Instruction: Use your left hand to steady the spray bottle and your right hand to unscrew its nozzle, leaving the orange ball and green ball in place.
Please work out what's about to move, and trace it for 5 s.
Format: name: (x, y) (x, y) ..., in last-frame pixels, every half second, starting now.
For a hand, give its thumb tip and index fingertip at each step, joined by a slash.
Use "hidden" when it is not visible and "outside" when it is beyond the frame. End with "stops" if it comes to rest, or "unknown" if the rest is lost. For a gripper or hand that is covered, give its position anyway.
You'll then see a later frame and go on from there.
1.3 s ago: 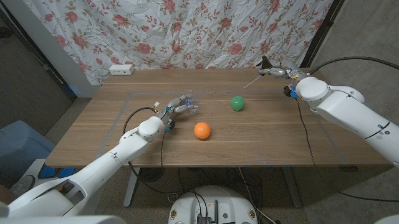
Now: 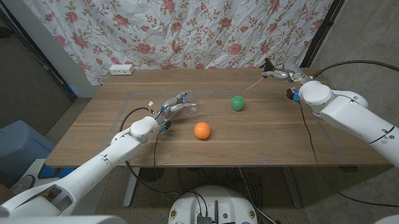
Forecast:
black spray nozzle with dip tube: (266, 68) (268, 70) (268, 73) (267, 77) (266, 80) (265, 83) (262, 88) (258, 95) (254, 101) stops
left robot hand: (196, 105)/(189, 92) (193, 101)/(186, 89) (189, 97)/(183, 87) (186, 94)/(179, 85) (182, 92)/(176, 84) (178, 90)/(173, 84) (176, 90)/(171, 85) (174, 91)/(170, 87) stops
right robot hand: (262, 74)/(266, 70) (264, 76)/(268, 72) (264, 79)/(268, 75) (263, 82)/(267, 78) (262, 85)/(266, 81) (260, 87)/(264, 84) (259, 90)/(262, 86) (257, 92)/(260, 88) (256, 94)/(258, 90) (255, 92)/(260, 86) (257, 89)/(262, 82)

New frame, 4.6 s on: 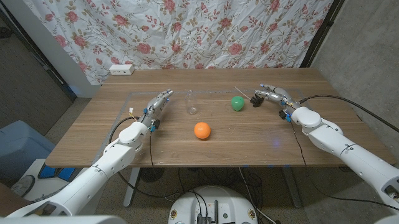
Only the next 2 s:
left robot hand: (173, 91)/(170, 90) (172, 90)/(170, 88) (171, 87)/(169, 85) (170, 84)/(168, 82) (169, 82)/(167, 80)
right robot hand: (255, 91)/(260, 85) (257, 88)/(263, 82) (259, 88)/(265, 78) (261, 88)/(267, 75) (264, 88)/(269, 72)

